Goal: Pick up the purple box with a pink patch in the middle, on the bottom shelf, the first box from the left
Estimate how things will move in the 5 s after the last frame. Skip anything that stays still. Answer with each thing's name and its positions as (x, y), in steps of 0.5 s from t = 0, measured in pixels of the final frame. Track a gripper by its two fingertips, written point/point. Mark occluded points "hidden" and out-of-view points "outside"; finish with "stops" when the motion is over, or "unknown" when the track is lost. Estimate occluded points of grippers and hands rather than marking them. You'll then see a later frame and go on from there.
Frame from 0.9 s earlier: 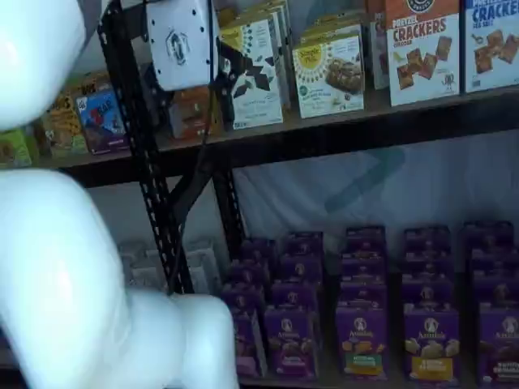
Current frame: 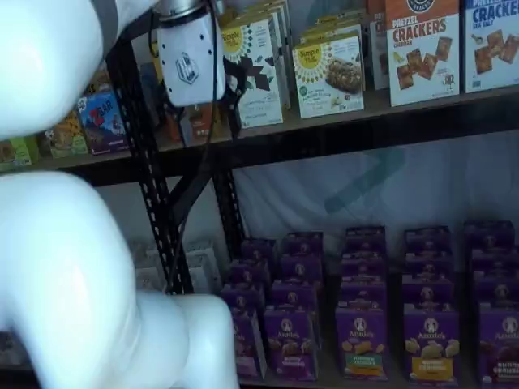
gripper: (190, 140)/(233, 134) (196, 158)/(239, 153) (202, 176)/(243, 170) (204, 193)/(244, 188) (211, 213)/(250, 207) (211, 233)/(250, 230) (212, 246)/(249, 244) (214, 251)/(249, 249) (211, 257)/(246, 254) (207, 262)/(241, 260) (204, 268)/(237, 266)

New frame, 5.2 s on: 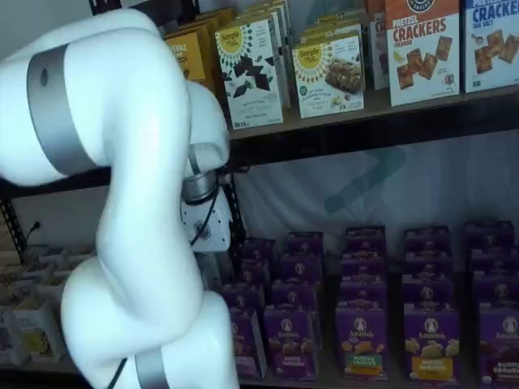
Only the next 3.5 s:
gripper: (204, 271)/(237, 270) (209, 279)/(241, 279) (210, 285)/(242, 285) (213, 288)/(244, 289) (221, 288)/(251, 289) (225, 298)/(255, 299) (227, 309)/(256, 310) (227, 310)/(255, 311)

